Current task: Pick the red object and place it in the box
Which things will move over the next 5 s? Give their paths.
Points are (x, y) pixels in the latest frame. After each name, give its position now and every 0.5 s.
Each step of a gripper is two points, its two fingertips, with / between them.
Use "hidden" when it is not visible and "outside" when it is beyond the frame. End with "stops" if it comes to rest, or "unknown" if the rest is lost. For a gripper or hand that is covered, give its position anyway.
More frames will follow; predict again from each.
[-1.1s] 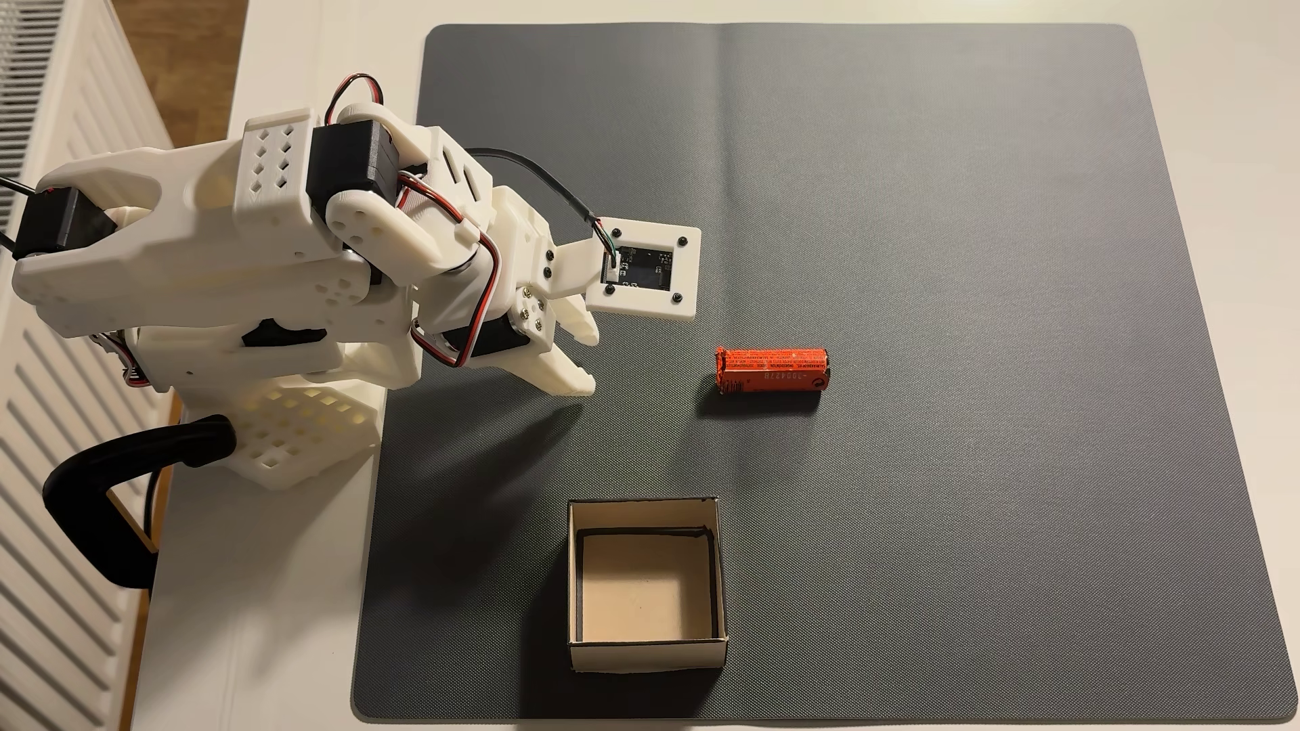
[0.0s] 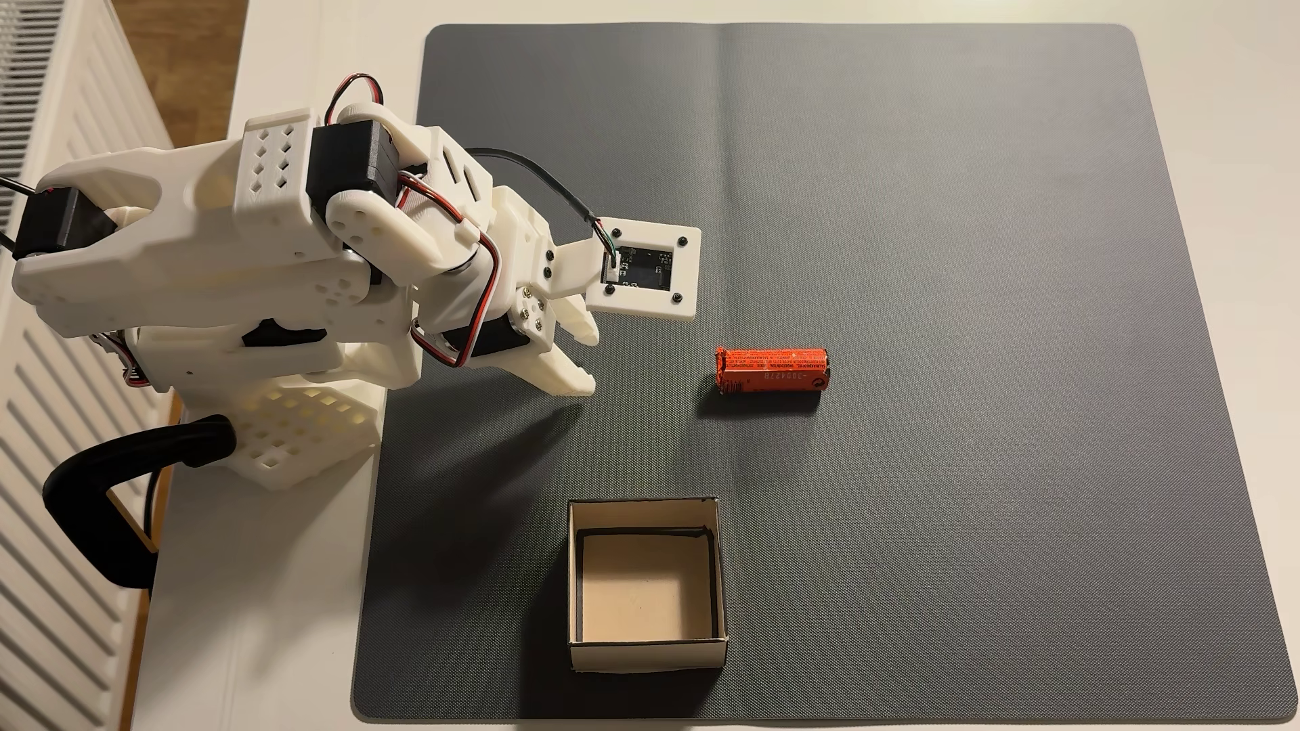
red cylindrical battery: (772, 370) (772, 370) (772, 370) (772, 370) (772, 370) (772, 370) (772, 370) (771, 360) (770, 345) (788, 327) (764, 339)
gripper: (621, 370)/(594, 369) (621, 371)/(595, 370) (632, 328)/(607, 330) (648, 278)/(621, 281) (741, 326)/(694, 325) (784, 357)/(700, 354) (802, 351)/(716, 350) (808, 369)/(744, 366) (812, 370)/(790, 369) (830, 355)/(807, 356) (815, 368)/(790, 372)

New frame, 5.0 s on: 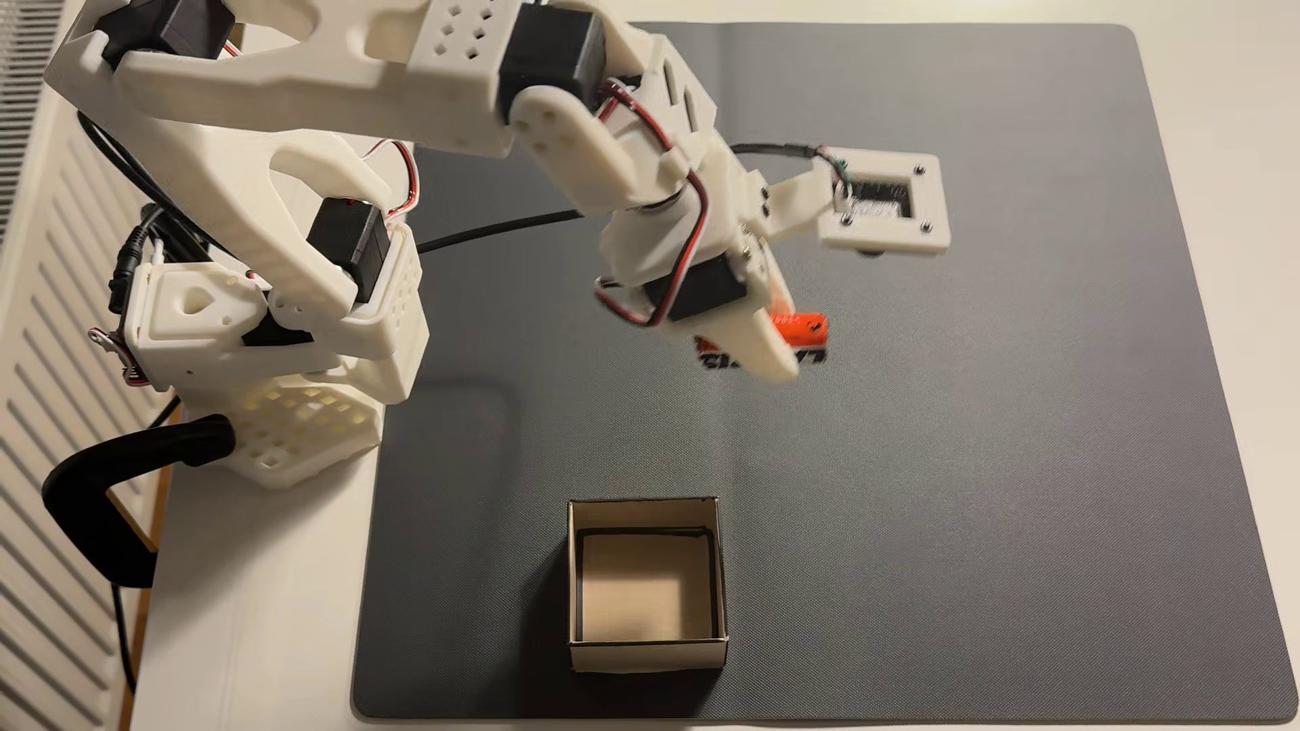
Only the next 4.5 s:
red cylindrical battery: (764, 339) (678, 485) (654, 520) (652, 619) stops
gripper: (815, 368)/(790, 372) (726, 522)/(701, 519) (700, 560)/(676, 557) (701, 565)/(660, 559) (759, 449)/(719, 449) (743, 320)/(708, 325) (691, 333)/(691, 333) (654, 356)/(654, 356) (616, 370)/(616, 370) (615, 370)/(615, 370)

